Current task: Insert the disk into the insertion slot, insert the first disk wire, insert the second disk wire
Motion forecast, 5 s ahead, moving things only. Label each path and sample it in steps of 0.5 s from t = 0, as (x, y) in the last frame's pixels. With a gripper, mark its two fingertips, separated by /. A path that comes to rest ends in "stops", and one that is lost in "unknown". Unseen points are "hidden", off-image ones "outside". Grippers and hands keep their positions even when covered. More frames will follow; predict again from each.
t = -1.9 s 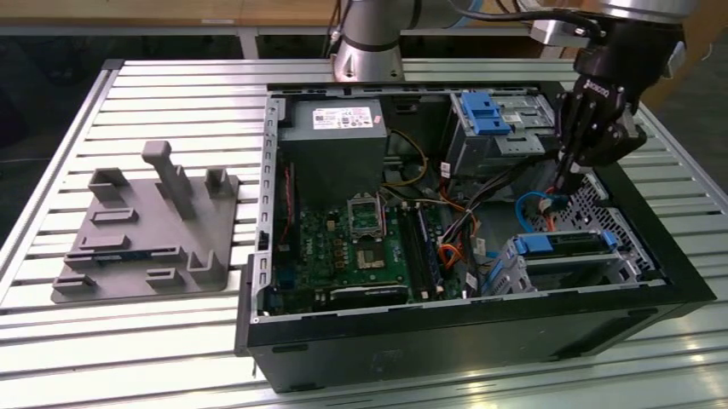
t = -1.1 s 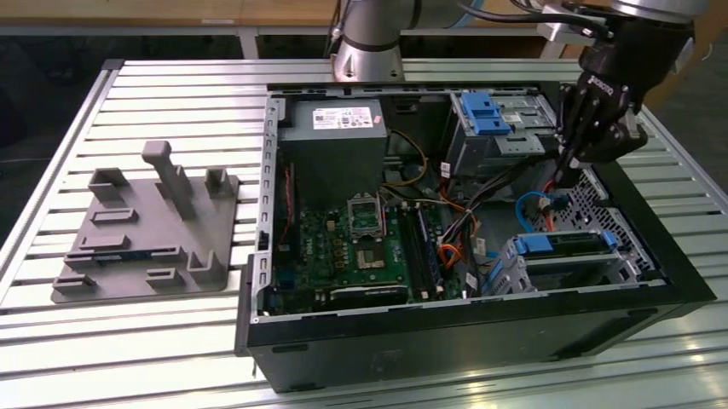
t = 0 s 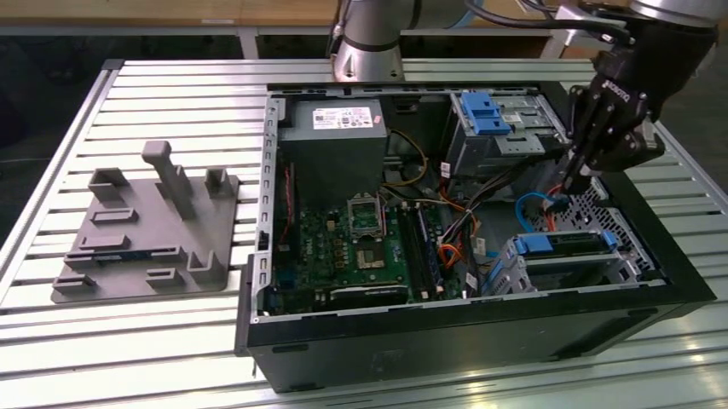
gripper: (568, 187)/(571, 190) (573, 195)/(576, 199) (578, 203)/(580, 207) (581, 212)/(584, 216) (584, 219)/(586, 224) (585, 219)/(588, 224) (583, 219)/(585, 223) (581, 216)/(583, 220) stops

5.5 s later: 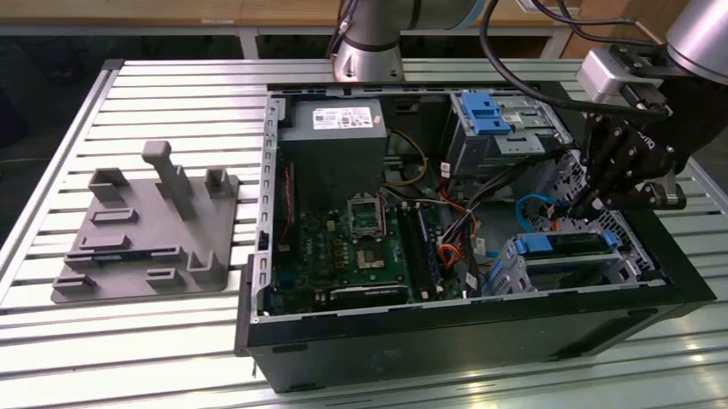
gripper: (578, 212)/(581, 217) (579, 213)/(581, 217) (581, 216)/(584, 221) (584, 221)/(586, 226) (584, 223)/(587, 228) (585, 225)/(587, 230) (585, 227)/(588, 233) stops

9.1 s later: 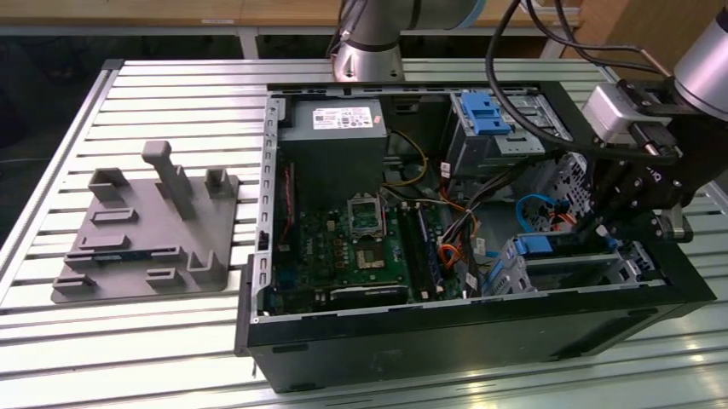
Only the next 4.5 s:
gripper: (582, 239)/(585, 244) (583, 231)/(590, 244) (591, 216)/(600, 232) (596, 208)/(605, 224) (596, 208)/(605, 224) (596, 207)/(606, 223) (597, 207)/(606, 223) (595, 204)/(604, 219) (591, 200)/(600, 215) (589, 200)/(599, 214)

